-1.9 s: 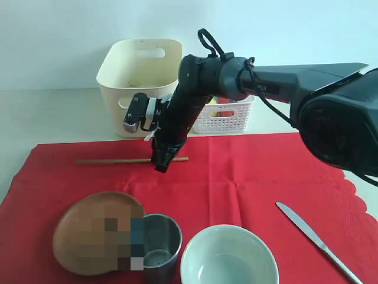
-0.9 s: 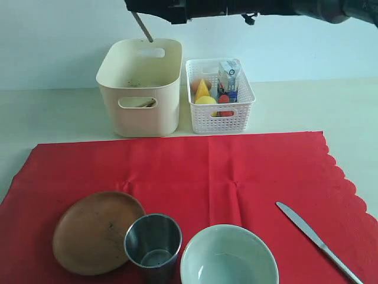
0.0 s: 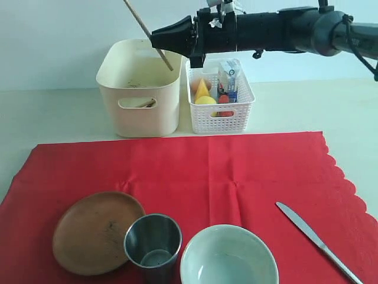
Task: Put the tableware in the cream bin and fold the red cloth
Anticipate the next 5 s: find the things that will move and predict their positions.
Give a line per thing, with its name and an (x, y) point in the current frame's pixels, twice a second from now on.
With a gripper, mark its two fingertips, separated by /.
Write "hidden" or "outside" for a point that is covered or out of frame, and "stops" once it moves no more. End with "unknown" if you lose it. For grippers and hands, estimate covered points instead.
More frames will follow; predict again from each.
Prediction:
wooden chopstick: (146, 33) (131, 48) (132, 50) (143, 60) (153, 70) (146, 81) (144, 83) stops
robot's right gripper: (150, 43)/(151, 42) (157, 68)/(158, 66) (158, 66)/(159, 65) (177, 47)/(178, 47) (173, 65)/(176, 64) (170, 36)/(186, 34) (189, 51)/(200, 51) (205, 70)/(205, 70) (285, 95)/(285, 95) (300, 163)/(300, 163) (327, 223)/(339, 215)

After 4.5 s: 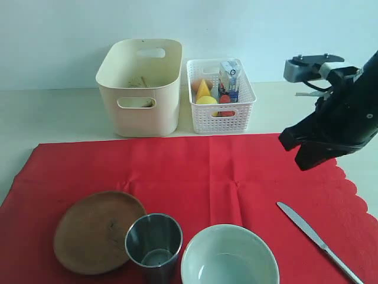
steel table knife: (320, 243) (320, 243) (320, 243) (320, 243) (320, 243) (322, 243) (324, 244) (303, 194) (237, 88) (189, 48) (170, 70)
robot's right gripper: (300, 163)/(300, 163) (327, 223)/(339, 215) (332, 240)/(347, 232) (328, 247)/(348, 233) (323, 253)/(339, 236) (322, 258)/(335, 241) (329, 255)/(333, 251) (309, 204)/(315, 201) (228, 73)/(234, 72) (164, 6)/(167, 5) (160, 53)/(166, 49)

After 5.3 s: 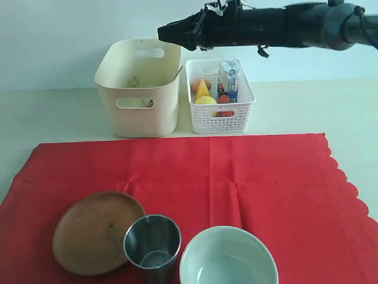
robot's right gripper: (157, 36)/(166, 32) (181, 52)/(189, 52) (168, 92)/(178, 94) (149, 111)/(159, 111) (165, 96)/(175, 95) (217, 89)/(217, 88) (198, 143)/(198, 143) (155, 200)/(167, 179) (167, 223)/(183, 199) (160, 235)/(177, 213) (152, 238)/(171, 217)

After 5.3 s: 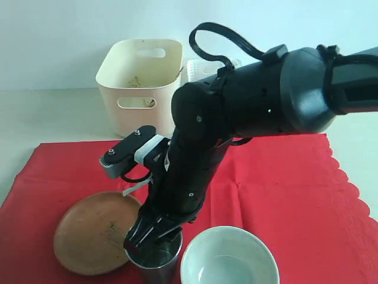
steel cup: (153, 248) (157, 242) (160, 224) (148, 141) (139, 65) (150, 45) (150, 63) (145, 85) (142, 101) stops
robot's right gripper: (153, 242)/(171, 220) (164, 246)/(168, 241) (169, 219)/(171, 216) (158, 148)/(160, 145) (150, 53)/(153, 51) (159, 38)/(162, 36) (159, 58)/(161, 57) (150, 72)/(174, 57) (162, 44)/(192, 31) (101, 55)/(133, 50) (79, 56)/(111, 52)

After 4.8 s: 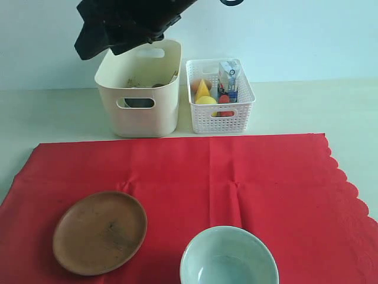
brown wooden plate: (100, 233) (100, 233) (100, 233) (100, 233) (100, 233) (100, 233) (94, 238) (89, 247) (93, 235) (110, 206) (111, 164)
robot's right gripper: (79, 55)/(111, 52) (81, 62)/(112, 57) (98, 98)/(127, 91) (114, 135)/(141, 127) (125, 164)/(150, 154) (124, 217)/(148, 205) (111, 232)/(135, 217) (121, 232)/(128, 228) (119, 198)/(123, 195) (136, 167)/(140, 164) (133, 135)/(136, 133)

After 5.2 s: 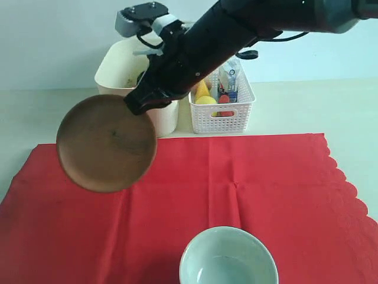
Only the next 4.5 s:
brown wooden plate: (106, 143) (127, 46) (143, 13) (158, 2) (160, 23) (155, 48) (150, 75) (148, 90) stops
robot's right gripper: (131, 112)/(135, 110) (155, 15)/(160, 14) (169, 0)/outside outside (197, 9)/(201, 10) (184, 42)/(187, 43) (176, 34)/(187, 37) (232, 27)/(247, 25) (297, 67)/(300, 66) (310, 96)/(311, 96)

